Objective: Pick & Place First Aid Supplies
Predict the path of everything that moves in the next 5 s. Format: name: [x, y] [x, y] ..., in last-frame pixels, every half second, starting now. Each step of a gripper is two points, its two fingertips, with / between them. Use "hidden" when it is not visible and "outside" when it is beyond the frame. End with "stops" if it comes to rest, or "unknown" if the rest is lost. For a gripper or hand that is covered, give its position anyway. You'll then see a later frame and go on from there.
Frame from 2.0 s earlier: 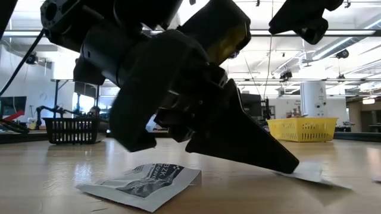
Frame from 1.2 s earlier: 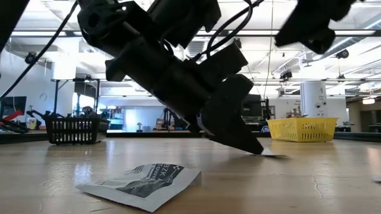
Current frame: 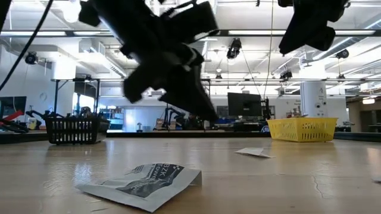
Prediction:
flat white packet: [255, 153] [255, 153] [255, 153] [255, 153] [255, 152] [253, 152] [250, 151] [250, 151] stops
narrow white packet: [250, 152] [250, 152] [250, 152] [250, 152] [250, 151] [248, 151] [244, 150] [243, 150] [241, 150] stops
robot's left gripper: [215, 118]/[215, 118] [194, 95]/[194, 95] [227, 106]/[227, 106] [234, 123]/[234, 123] [248, 139]/[248, 139] [240, 156]/[240, 156] [232, 164]/[232, 164] [231, 164]/[231, 164] [228, 168]/[228, 168] stops
robot's right gripper: [281, 51]/[282, 53] [277, 65]/[277, 67] [278, 93]/[278, 94] [286, 111]/[284, 112] [294, 138]/[290, 138] [280, 157]/[275, 156] [267, 140]/[257, 137] [267, 149]/[256, 142] [271, 158]/[260, 151] [255, 153]/[249, 147] [256, 154]/[252, 150]

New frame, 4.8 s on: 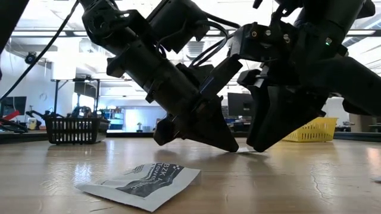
flat white packet: [246, 151] [246, 151] [247, 152] [248, 152] [249, 153] [251, 152] [250, 152] [249, 153] [247, 153] [243, 152] [230, 153]
narrow white packet: [239, 150] [239, 150] [238, 151] [237, 151] [238, 152] [240, 152] [240, 152] [239, 152] [237, 152] [234, 152] [225, 152]
robot's left gripper: [226, 169]/[226, 169] [226, 172]/[226, 172] [225, 173]/[225, 173] [222, 178]/[222, 178] [221, 178]/[221, 178] [225, 174]/[225, 174] [225, 176]/[225, 176] [225, 177]/[225, 177] [228, 157]/[228, 157] [224, 155]/[233, 151] [210, 142]/[215, 138]
robot's right gripper: [256, 154]/[251, 150] [259, 156]/[254, 152] [258, 168]/[253, 163] [273, 170]/[267, 166] [280, 155]/[270, 150] [271, 164]/[257, 155] [264, 167]/[258, 161] [262, 165]/[262, 164] [263, 156]/[263, 156] [264, 149]/[263, 149] [266, 141]/[266, 141]

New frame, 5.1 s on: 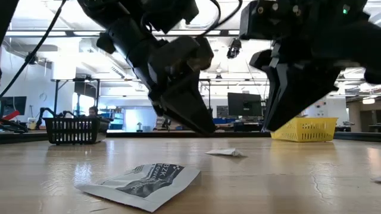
flat white packet: [227, 153] [227, 153] [227, 153] [228, 153] [227, 153] [227, 153] [227, 153] [228, 153] [230, 151] [237, 140] [243, 114]
narrow white packet: [223, 152] [223, 152] [223, 152] [223, 152] [223, 152] [223, 152] [224, 152] [225, 152] [228, 152] [234, 153] [235, 153]
robot's left gripper: [207, 136]/[212, 132] [204, 136]/[206, 134] [211, 145]/[214, 146] [206, 151]/[207, 151] [202, 155]/[202, 155] [203, 155]/[204, 154] [207, 152]/[208, 152] [208, 152]/[209, 152] [208, 146]/[209, 146] [192, 113]/[193, 112] [190, 105]/[190, 104]
robot's right gripper: [268, 131]/[268, 131] [268, 128]/[268, 128] [271, 137]/[271, 137] [242, 130]/[242, 130] [241, 136]/[234, 134] [240, 147]/[233, 144] [245, 158]/[238, 153] [243, 158]/[241, 156] [243, 157]/[243, 157] [252, 147]/[252, 147] [262, 115]/[262, 115]

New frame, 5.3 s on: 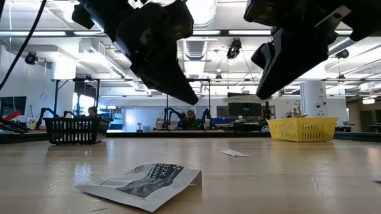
flat white packet: [247, 99] [235, 78] [235, 53] [232, 50] [231, 53] [230, 64] [232, 59] [224, 62] [149, 80] hidden hidden
robot's left gripper: [193, 103]/[194, 101] [201, 98]/[209, 83] [223, 68]/[230, 45] [230, 59]/[237, 36] [233, 49]/[233, 48] [225, 68]/[225, 68] [233, 56]/[233, 56] [232, 51]/[232, 51] [143, 80]/[143, 80] [102, 100]/[102, 100] [85, 116]/[85, 116]
robot's right gripper: [260, 99]/[260, 99] [248, 81]/[248, 81] [248, 56]/[248, 56] [247, 52]/[247, 52] [247, 52]/[247, 52] [256, 48]/[251, 47] [249, 57]/[245, 55] [261, 77]/[258, 76] [260, 76]/[258, 75] [256, 73]/[254, 72] [253, 69]/[251, 69]

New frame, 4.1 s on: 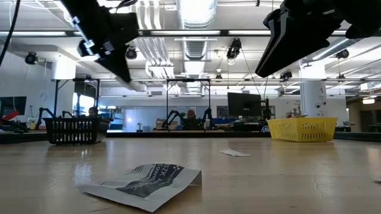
robot's left gripper: [131, 80]/[131, 80] [96, 106]/[96, 106] [82, 118]/[82, 118] [77, 118]/[82, 121] [94, 88]/[99, 93] [110, 62]/[114, 61] [105, 48]/[106, 42] [102, 69]/[102, 66] [102, 68]/[103, 65] [101, 71]/[101, 69] [100, 73]/[101, 70]
robot's right gripper: [260, 76]/[258, 75] [254, 71]/[252, 70] [252, 68]/[250, 68] [249, 61]/[245, 63] [237, 64]/[235, 67] [230, 68]/[228, 73] [236, 99]/[233, 99] [235, 142]/[231, 138] [227, 146]/[224, 143] [230, 161]/[228, 159] [230, 159]/[230, 159]

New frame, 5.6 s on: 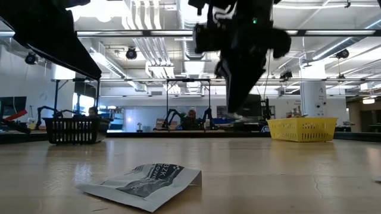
narrow white packet: [235, 117] [212, 85] [188, 68] [172, 51] [162, 45] [154, 43] [152, 43] [141, 50] [112, 65] [97, 70] [89, 71]
robot's left gripper: [99, 76]/[100, 73] [119, 56]/[126, 48] [134, 46]/[142, 35] [141, 43]/[150, 31] [148, 43]/[158, 31] [149, 48]/[155, 42] [152, 48]/[152, 47] [146, 56]/[146, 56] [114, 69]/[114, 69] [97, 72]/[97, 72] [88, 72]/[88, 72]
robot's right gripper: [231, 115]/[231, 115] [213, 83]/[213, 83] [190, 61]/[190, 61] [179, 48]/[179, 48] [166, 34]/[167, 34] [166, 32]/[166, 32] [166, 32]/[166, 32] [175, 27]/[179, 29] [224, 30]/[226, 33] [243, 18]/[243, 22] [260, 23]/[260, 26]

